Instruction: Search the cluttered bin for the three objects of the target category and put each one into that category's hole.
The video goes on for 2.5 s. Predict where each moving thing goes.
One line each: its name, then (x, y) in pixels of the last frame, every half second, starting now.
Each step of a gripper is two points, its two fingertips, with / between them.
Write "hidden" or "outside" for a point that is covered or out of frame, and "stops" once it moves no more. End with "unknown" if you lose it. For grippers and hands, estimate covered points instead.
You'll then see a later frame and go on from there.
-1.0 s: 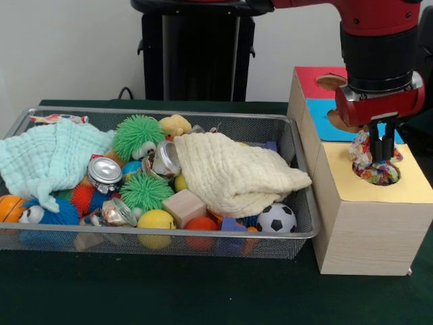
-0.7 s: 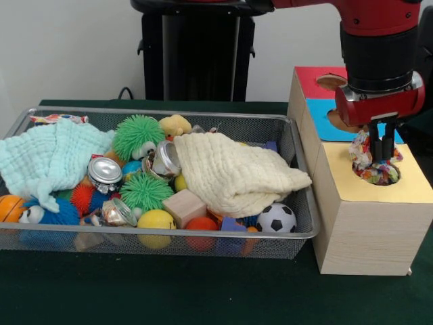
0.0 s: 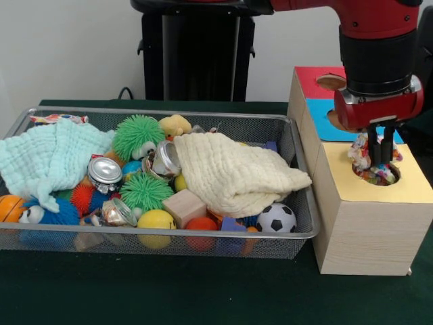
gripper: (377, 164)/(377, 164) (377, 167)/(377, 167) (373, 173)/(373, 173) (370, 180)/(370, 180) (371, 184)/(371, 184) (376, 163)/(376, 163)

